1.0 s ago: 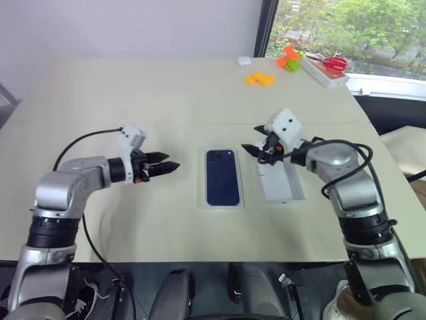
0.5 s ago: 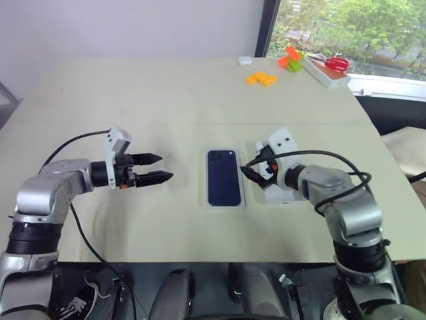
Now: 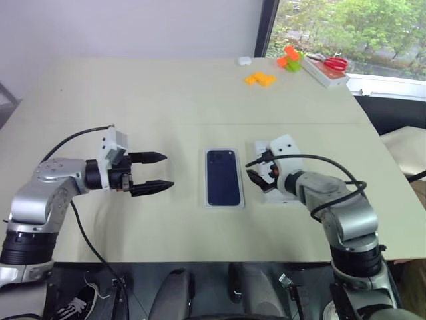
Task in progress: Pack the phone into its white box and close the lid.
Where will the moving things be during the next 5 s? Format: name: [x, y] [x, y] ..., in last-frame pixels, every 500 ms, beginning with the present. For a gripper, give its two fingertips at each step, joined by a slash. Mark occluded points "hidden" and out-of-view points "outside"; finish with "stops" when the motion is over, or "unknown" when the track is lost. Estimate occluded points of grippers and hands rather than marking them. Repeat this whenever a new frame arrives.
white box lid with phone picture: [279, 172] [263, 153] [244, 130] [225, 111] [209, 111] [206, 144] [202, 160] [204, 168] [207, 170] [211, 172] [218, 175]
left gripper: [167, 157]/[174, 183] [169, 153]/[177, 180] [170, 149]/[179, 174] [170, 146]/[181, 170] [170, 146]/[181, 169] [170, 146]/[182, 169] [171, 147]/[184, 169] [174, 151]/[187, 172] [183, 161]/[196, 181] [192, 167]/[205, 188] [186, 167]/[200, 185]
right gripper: [259, 160]/[246, 171] [248, 145]/[240, 155] [233, 121]/[232, 129] [218, 101]/[223, 108] [202, 97]/[207, 105] [201, 126]/[205, 133] [201, 139]/[204, 146] [204, 149]/[207, 156] [213, 146]/[216, 155] [233, 137]/[231, 150] [251, 153]/[242, 162]

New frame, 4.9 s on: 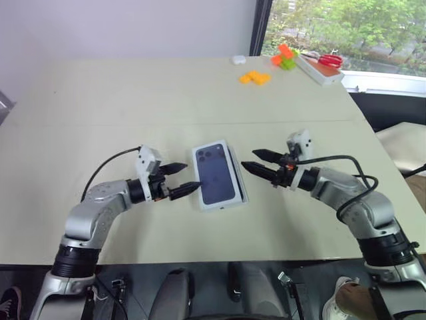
white box lid with phone picture: [217, 175] [220, 176] [220, 176] [225, 175] [227, 173] stops
left gripper: [188, 165]/[202, 183] [178, 176]/[194, 192] [194, 182]/[198, 186] [203, 179]/[204, 181] [205, 174]/[206, 176] [205, 175]/[206, 177] [206, 176]/[207, 178] [206, 177]/[208, 179] [208, 168]/[210, 170] [217, 145]/[218, 147] [214, 167]/[215, 169]
right gripper: [252, 151]/[241, 163] [248, 159]/[246, 161] [243, 167]/[241, 168] [243, 169]/[242, 170] [246, 169]/[245, 170] [246, 168]/[245, 170] [246, 168]/[245, 169] [247, 168]/[246, 169] [248, 164]/[246, 166] [246, 150]/[244, 152] [239, 175]/[237, 176]

